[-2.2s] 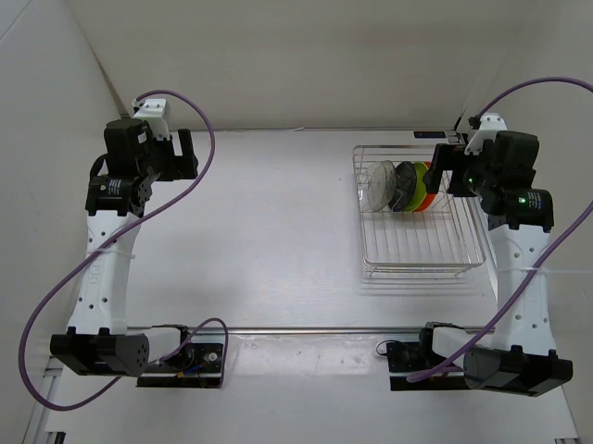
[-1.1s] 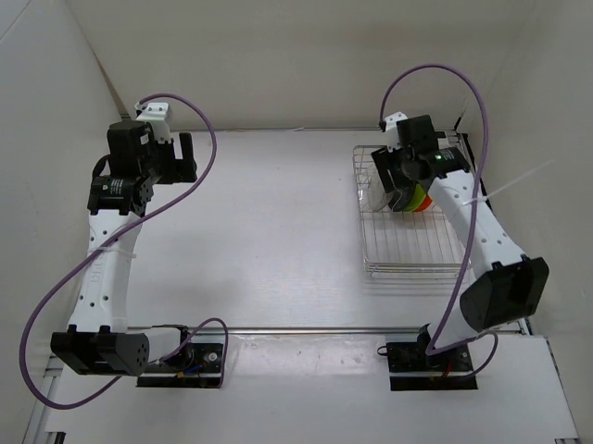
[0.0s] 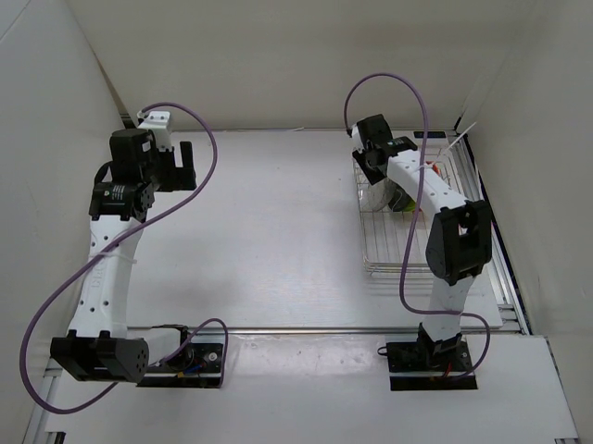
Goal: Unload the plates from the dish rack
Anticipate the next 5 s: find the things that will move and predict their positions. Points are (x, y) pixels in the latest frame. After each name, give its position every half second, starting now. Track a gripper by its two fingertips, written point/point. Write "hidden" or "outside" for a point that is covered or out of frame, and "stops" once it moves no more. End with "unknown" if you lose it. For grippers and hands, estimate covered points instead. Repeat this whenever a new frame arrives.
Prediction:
clear glass plate: (374, 187) (374, 187) (375, 184) (379, 168) (366, 168) (349, 179) (350, 176) (344, 182) (334, 191) (304, 206) (298, 210)
robot's left gripper: (159, 172)/(194, 173) (160, 171)/(195, 172) (160, 171)/(195, 172) (192, 150)/(224, 154) (291, 153)/(313, 164) (316, 154)/(334, 165) (326, 162)/(333, 167) (327, 162)/(327, 162) (312, 178)/(312, 178) (285, 190)/(285, 190) (285, 190)/(285, 190)
robot's right gripper: (378, 178)/(388, 172) (387, 170)/(387, 170) (390, 163)/(390, 163) (413, 126)/(413, 126) (380, 150)/(380, 150) (367, 156)/(367, 156) (368, 149)/(368, 149) (368, 151)/(368, 151) (356, 163)/(384, 147) (383, 162)/(417, 147) (392, 172)/(426, 158)

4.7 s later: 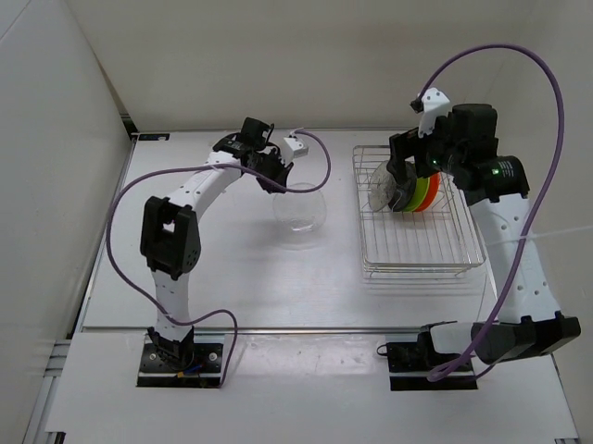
smoky grey glass plate: (383, 186) (383, 186) (383, 186) (383, 186) (383, 186) (383, 186) (383, 186) (384, 189) (392, 178) (383, 170) (360, 180)
robot's left gripper: (285, 191)/(285, 191) (286, 193)/(286, 193) (288, 194)/(288, 195) (291, 190)/(292, 193) (275, 181)/(288, 198) (235, 149)/(262, 163) (224, 161)/(254, 171) (220, 160)/(251, 170) (222, 160)/(252, 170) (266, 152)/(289, 162) (319, 163)/(333, 174)
robot's right gripper: (388, 166)/(422, 151) (392, 174)/(425, 160) (390, 180)/(423, 167) (389, 184)/(421, 171) (391, 183)/(423, 172) (390, 170)/(409, 162) (395, 174)/(402, 171) (396, 170)/(396, 170) (407, 161)/(407, 161) (413, 139)/(413, 139) (379, 161)/(379, 161)

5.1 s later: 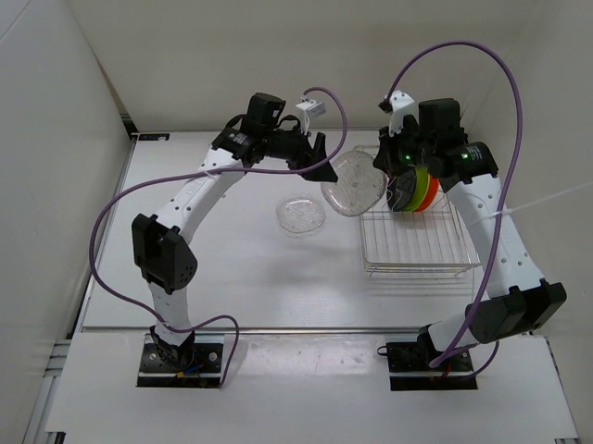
smoky grey glass plate: (354, 183) (350, 184) (351, 184) (324, 185) (297, 187) (303, 189) (298, 190) (297, 198) (303, 204) stops
robot's left gripper: (323, 168)/(337, 177) (328, 170)/(333, 174) (330, 173)/(330, 173) (280, 180)/(280, 180) (274, 191)/(274, 191) (285, 198)/(285, 198) (279, 200)/(279, 200) (278, 208)/(278, 208) (284, 214)/(285, 214) stops
robot's right gripper: (375, 162)/(375, 162) (372, 163)/(372, 163) (361, 169)/(384, 157) (372, 170)/(405, 155) (381, 168)/(415, 153) (381, 169)/(415, 154) (381, 169)/(415, 154) (381, 169)/(415, 155) (381, 169)/(415, 154) stops

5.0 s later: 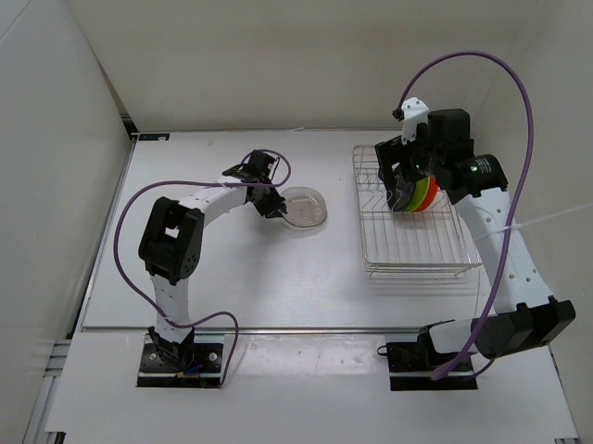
black plate: (401, 187) (401, 187) (401, 187) (401, 187) (402, 186) (404, 184) (416, 160) (382, 175) (362, 186) (358, 189) (357, 197)
robot's left gripper: (282, 215)/(286, 212) (281, 215)/(286, 211) (245, 176)/(273, 168) (206, 144)/(238, 140) (203, 137)/(236, 134) (204, 139)/(237, 135) (226, 147)/(257, 148) (297, 154)/(317, 162) (331, 170)/(347, 181) (334, 174)/(339, 176) (333, 187)/(334, 187)
robot's right gripper: (380, 174)/(413, 159) (380, 174)/(413, 159) (400, 174)/(433, 163) (400, 181)/(422, 172) (413, 178)/(415, 176) (415, 172)/(416, 172) (433, 153)/(434, 152) (406, 159)/(406, 159) (383, 172)/(384, 171) (379, 175)/(379, 174) (368, 185)/(391, 171)

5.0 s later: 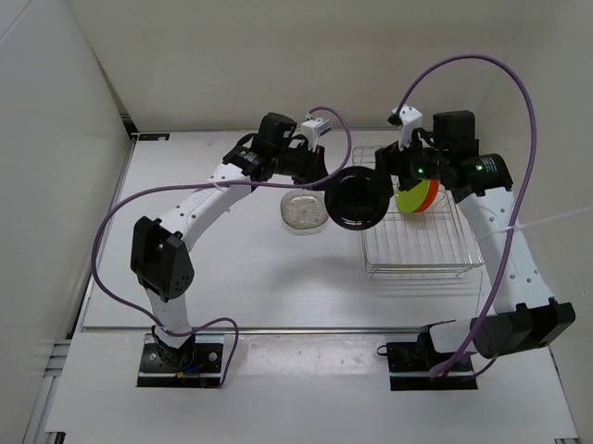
black plate: (357, 198) (323, 248) (317, 257) (314, 260) stops
robot's left gripper: (333, 187)/(334, 187) (302, 237)/(303, 238) (297, 247)/(297, 247) (291, 243)/(297, 246) (282, 232)/(301, 243) (269, 201)/(290, 214) (255, 190)/(279, 203) stops
robot's right gripper: (368, 185)/(391, 171) (380, 181)/(411, 167) (383, 182)/(415, 168) (384, 184)/(416, 169) (395, 177)/(430, 165) (406, 174)/(429, 166) (421, 177)/(442, 170) (418, 176)/(440, 170) (418, 178)/(434, 173) (424, 176)/(428, 175) (429, 175)/(429, 175)

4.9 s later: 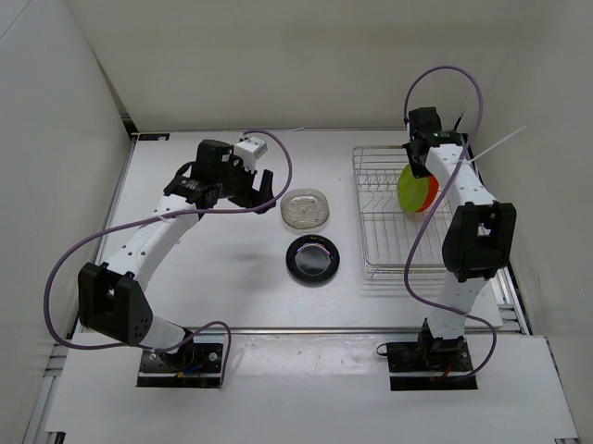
green plate: (413, 187) (416, 185) (419, 167) (381, 186) (350, 203) (344, 205) (334, 216) (316, 237) (312, 247) (312, 255) (312, 257)
robot's left gripper: (251, 191)/(275, 203) (252, 191)/(275, 203) (253, 187)/(276, 198) (281, 179)/(299, 190) (310, 192)/(325, 203) (320, 196)/(321, 197) (314, 204)/(315, 205) (296, 227)/(297, 227) (294, 236)/(294, 237) (291, 234)/(298, 238) (285, 227)/(303, 239)
robot's right gripper: (429, 175)/(429, 175) (430, 171)/(430, 171) (440, 153)/(440, 153) (405, 169)/(405, 169) (368, 187)/(368, 187) (365, 187)/(365, 187) (355, 194)/(376, 182) (362, 191)/(387, 179) (364, 191)/(390, 179) (364, 191)/(390, 179) (376, 185)/(407, 175)

